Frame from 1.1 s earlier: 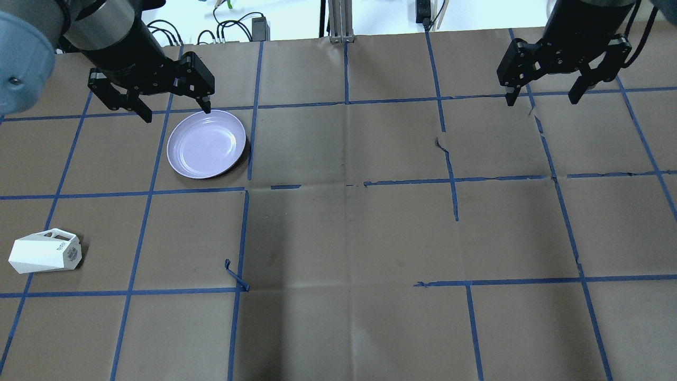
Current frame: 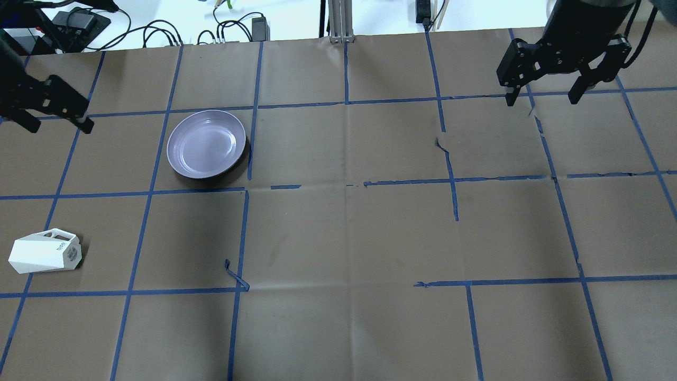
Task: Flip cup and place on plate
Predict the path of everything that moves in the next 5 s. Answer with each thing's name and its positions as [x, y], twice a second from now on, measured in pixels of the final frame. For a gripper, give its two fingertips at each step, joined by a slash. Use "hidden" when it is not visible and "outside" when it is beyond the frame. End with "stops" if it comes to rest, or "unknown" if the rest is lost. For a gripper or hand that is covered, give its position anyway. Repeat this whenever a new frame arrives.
white faceted cup: [45, 252] [45, 252] [45, 252] [46, 251] [46, 250] [46, 248] [38, 229] [64, 186] [109, 147] [162, 128] [186, 137]
robot's left gripper: [37, 131]/[87, 131] outside/[6, 173] outside [6, 235]/[17, 229] [27, 251]/[31, 244] [29, 248]/[30, 244] [21, 222]/[22, 221] [51, 179]/[52, 179] [111, 140]/[112, 140] [169, 121]/[171, 121] [194, 129]/[196, 130]

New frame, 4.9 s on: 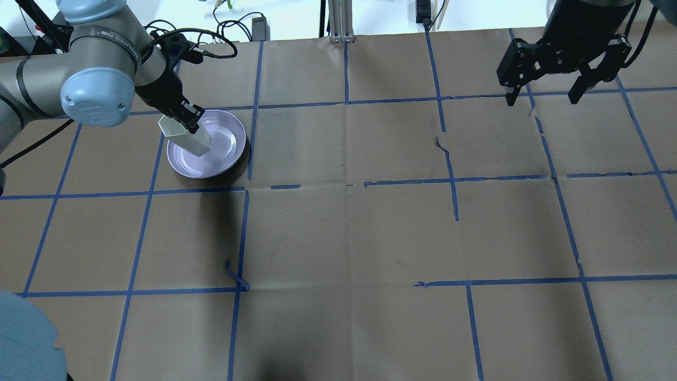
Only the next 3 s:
white faceted cup: [185, 135] [195, 146] stops
robot's left gripper: [193, 128]/[194, 129] [201, 138]/[203, 138] [201, 143]/[210, 147] [186, 128]/[217, 140] [181, 118]/[225, 124] [161, 118]/[214, 121] [164, 106]/[218, 106]

